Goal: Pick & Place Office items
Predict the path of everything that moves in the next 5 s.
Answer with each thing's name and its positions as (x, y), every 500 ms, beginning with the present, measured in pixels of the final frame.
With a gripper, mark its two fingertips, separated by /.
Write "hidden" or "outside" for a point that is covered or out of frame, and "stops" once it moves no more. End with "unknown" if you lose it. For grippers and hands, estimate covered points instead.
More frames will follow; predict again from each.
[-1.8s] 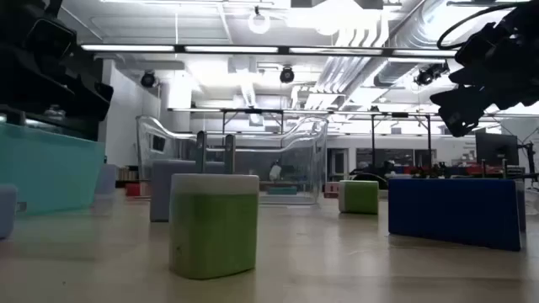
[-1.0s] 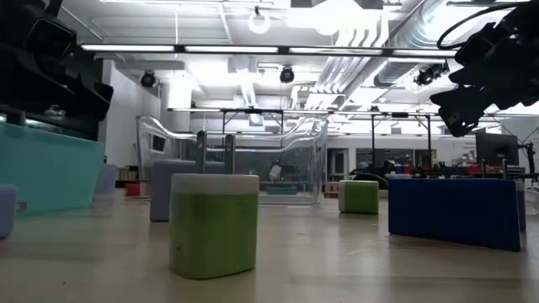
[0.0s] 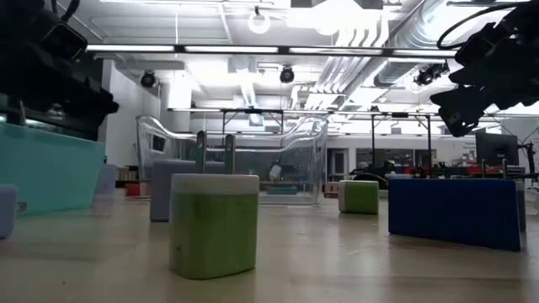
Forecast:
robot's left gripper: (115, 112)/(91, 101) (141, 60)/(127, 46) (148, 49)/(145, 39) (151, 69)/(158, 58) (136, 88)/(145, 81) (130, 114)/(141, 108) (146, 106)/(150, 101) (152, 115)/(136, 114) (152, 134)/(133, 134) (146, 156)/(126, 154) (149, 162)/(132, 161)

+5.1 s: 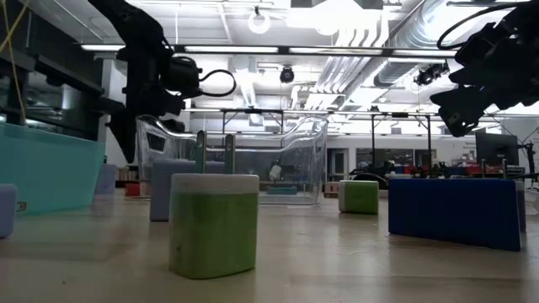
robot's left gripper: (150, 162)/(133, 160) (147, 176)/(128, 175) (147, 177)/(128, 177) (140, 178)/(122, 175) (148, 177)/(129, 175) (148, 177)/(129, 176) (149, 178)/(125, 177) (152, 179)/(126, 180) (147, 187)/(120, 189) (147, 188)/(124, 190) (143, 188)/(128, 190)

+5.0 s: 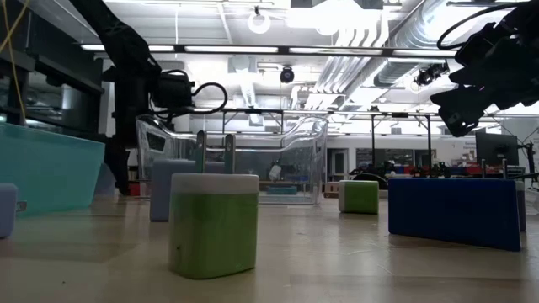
small red box: (136, 189) (136, 188) (140, 148) (124, 112) (99, 93) hidden hidden hidden hidden hidden hidden
robot's left gripper: (143, 188)/(128, 190) (145, 185)/(130, 187) (158, 147)/(147, 149) (138, 108)/(127, 109) (82, 89)/(66, 85) (39, 109)/(14, 106) (28, 156)/(0, 156) (22, 190)/outside (27, 190)/outside (39, 143)/(4, 135) (84, 107)/(69, 95)

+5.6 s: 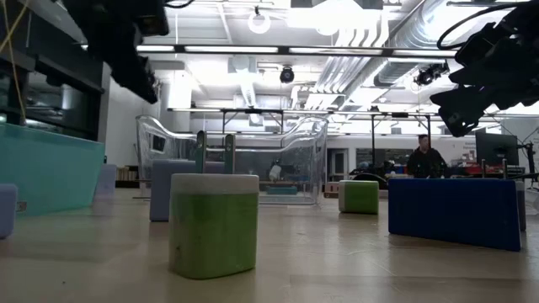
robot's left gripper: (156, 101)/(150, 91) (202, 94)/(200, 89) (237, 119)/(237, 114) (268, 137)/(270, 134) (264, 156)/(267, 152) (264, 165)/(265, 161) (262, 168)/(263, 164) (262, 172)/(264, 171) (264, 182)/(267, 182) (269, 186)/(272, 187) (271, 191)/(274, 193)

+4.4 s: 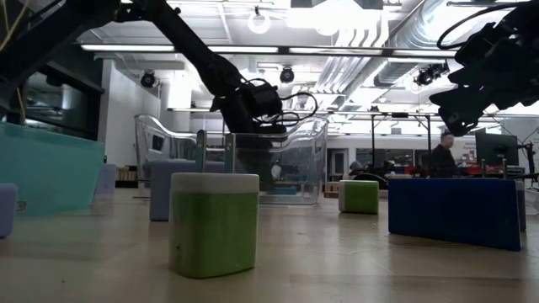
small teal box: (281, 190) (281, 190) (279, 182) (275, 164) (271, 145) (245, 107) (187, 88) (126, 73) (60, 72) hidden hidden
robot's left gripper: (268, 186)/(271, 187) (271, 191)/(274, 193) (271, 192)/(273, 192) (271, 192)/(273, 193) (266, 147)/(268, 147) (234, 105)/(235, 103) (193, 92)/(192, 86) (122, 81)/(115, 73) (42, 76)/(18, 63) outside outside

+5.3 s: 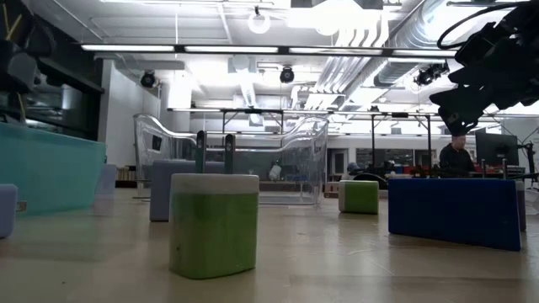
robot's left gripper: outside outside outside outside outside (4, 144)/outside (50, 120)/(8, 93) (114, 92)/(95, 75) (163, 76)/(154, 62) (173, 72)/(169, 62) (174, 74)/(170, 64)

